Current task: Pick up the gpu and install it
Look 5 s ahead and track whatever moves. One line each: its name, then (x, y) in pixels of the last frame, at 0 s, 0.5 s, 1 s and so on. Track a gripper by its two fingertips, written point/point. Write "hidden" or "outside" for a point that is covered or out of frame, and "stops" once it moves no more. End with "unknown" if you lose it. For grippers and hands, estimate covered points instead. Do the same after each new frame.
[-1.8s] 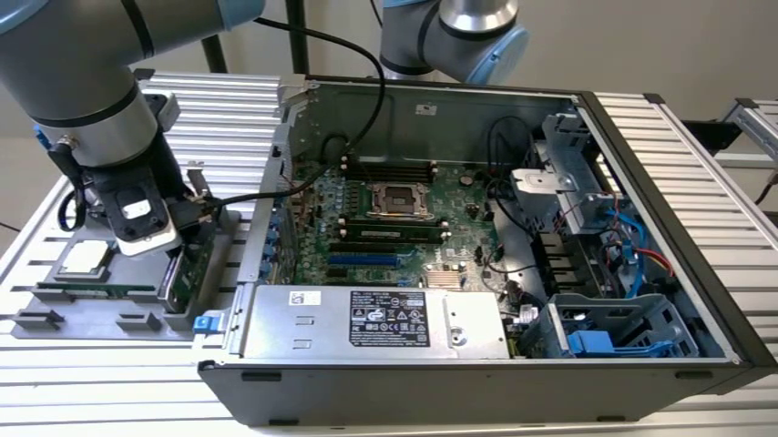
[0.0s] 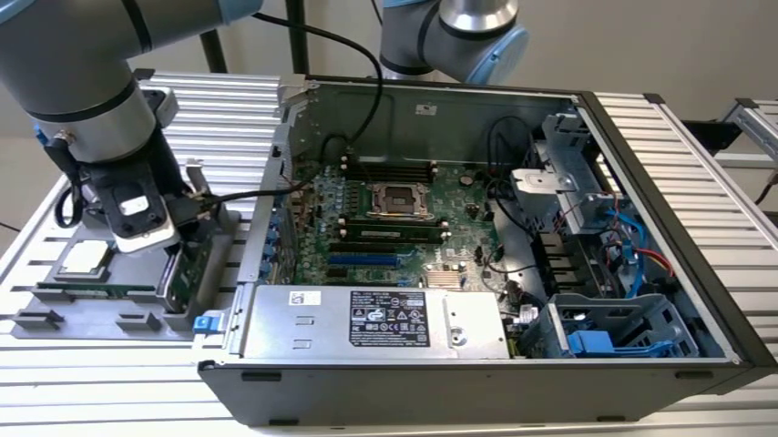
green graphics card: (188, 259) (188, 258) (188, 257) (187, 256) (187, 255) (186, 252) (184, 250) (182, 248) (181, 245) stops
black robot gripper: (179, 255)/(193, 255) (178, 254)/(193, 254) (178, 253)/(193, 253) (178, 253)/(192, 253) (176, 250)/(191, 250) (175, 248)/(189, 248) (173, 246)/(188, 246) (171, 243)/(186, 243) (170, 241)/(185, 241) stops

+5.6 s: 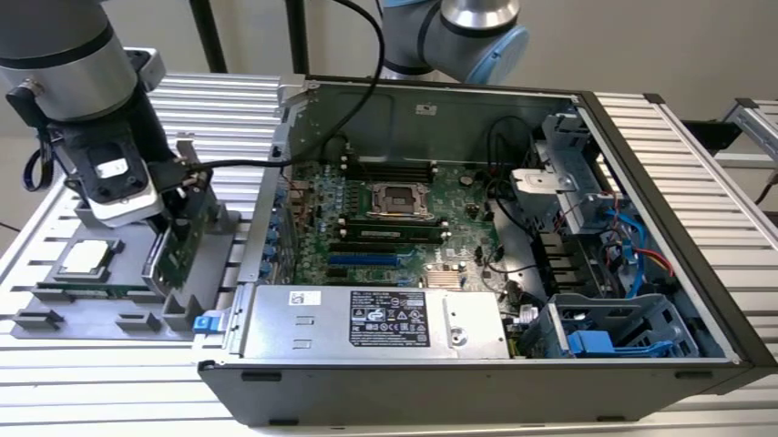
green graphics card: (177, 238) (176, 235) (174, 233) (173, 231) (171, 228) (169, 225) (168, 222) (166, 217) (164, 214) (162, 209) (159, 204)
black robot gripper: (167, 233)/(181, 233) (165, 230)/(180, 230) (163, 229)/(179, 229) (162, 227)/(177, 227) (160, 224)/(176, 224) (158, 222)/(174, 222) (157, 218)/(173, 218) (155, 213)/(171, 213) (153, 210)/(169, 210) (151, 206)/(167, 206) (149, 202)/(165, 202)

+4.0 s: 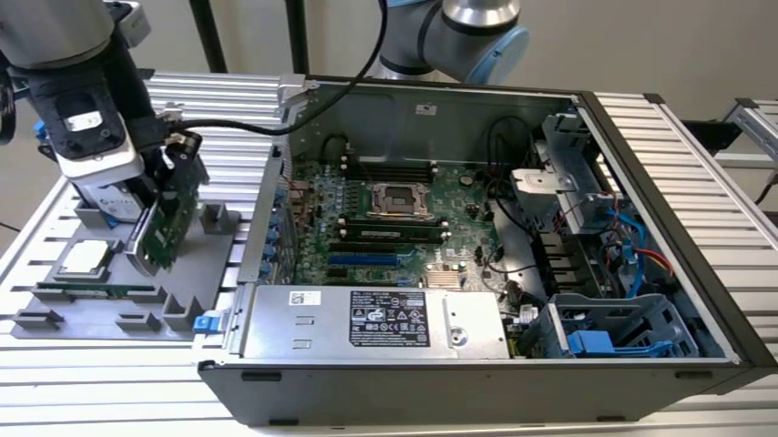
green graphics card: (164, 214) (162, 209) (159, 204) (157, 200) (155, 195) (152, 190) (149, 184) (146, 179) (145, 174) (143, 170) (141, 165)
black robot gripper: (153, 210)/(169, 210) (151, 206)/(167, 206) (149, 202)/(165, 202) (146, 198)/(163, 198) (144, 194)/(161, 194) (141, 189)/(158, 189) (139, 184)/(156, 184) (137, 179)/(154, 179) (134, 175)/(152, 175) (131, 171)/(150, 171) (129, 167)/(147, 167)

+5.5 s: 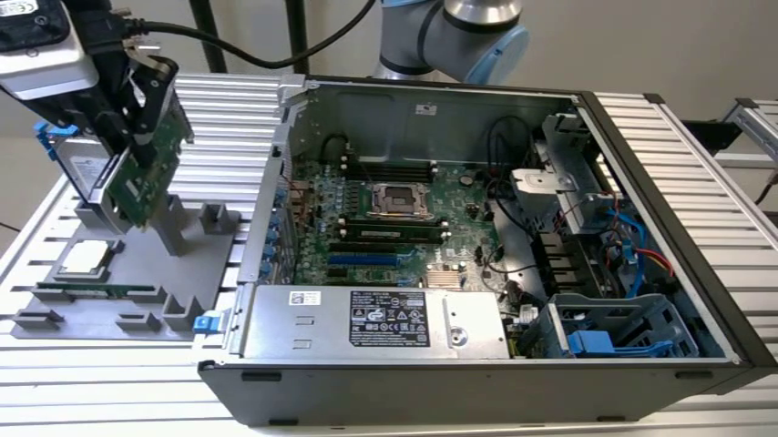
green graphics card: (139, 160) (137, 156) (135, 153) (132, 148) (129, 142) (126, 137) (124, 133) (123, 133) (126, 133) (130, 133) (135, 133)
black robot gripper: (126, 161)/(145, 161) (124, 157)/(142, 157) (122, 153)/(140, 153) (119, 147)/(138, 147) (116, 141)/(135, 141) (113, 135)/(132, 135) (110, 130)/(130, 130) (110, 128)/(129, 128) (112, 127)/(132, 127) (117, 127)/(136, 127) (122, 127)/(141, 127)

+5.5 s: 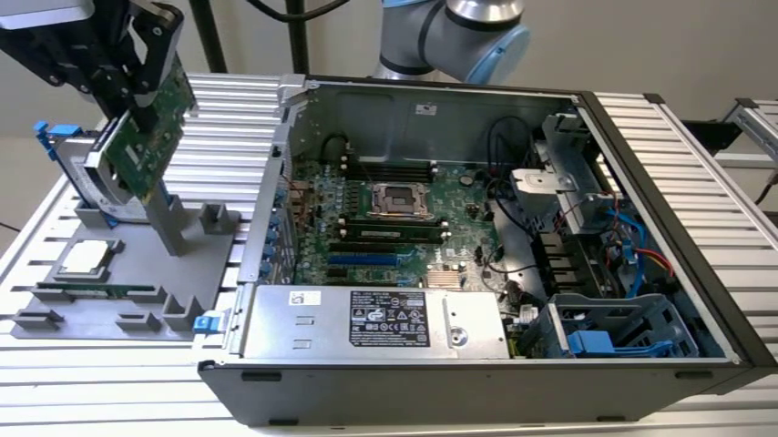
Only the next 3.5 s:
green graphics card: (140, 134) (146, 135) (151, 135) (156, 136) (156, 136) (159, 136) (164, 137) (171, 138)
black robot gripper: (126, 127)/(146, 127) (133, 127)/(152, 127) (139, 127)/(158, 127) (143, 127)/(163, 127) (144, 127)/(164, 127) (147, 127)/(167, 127) (152, 128)/(172, 128) (159, 128)/(178, 128)

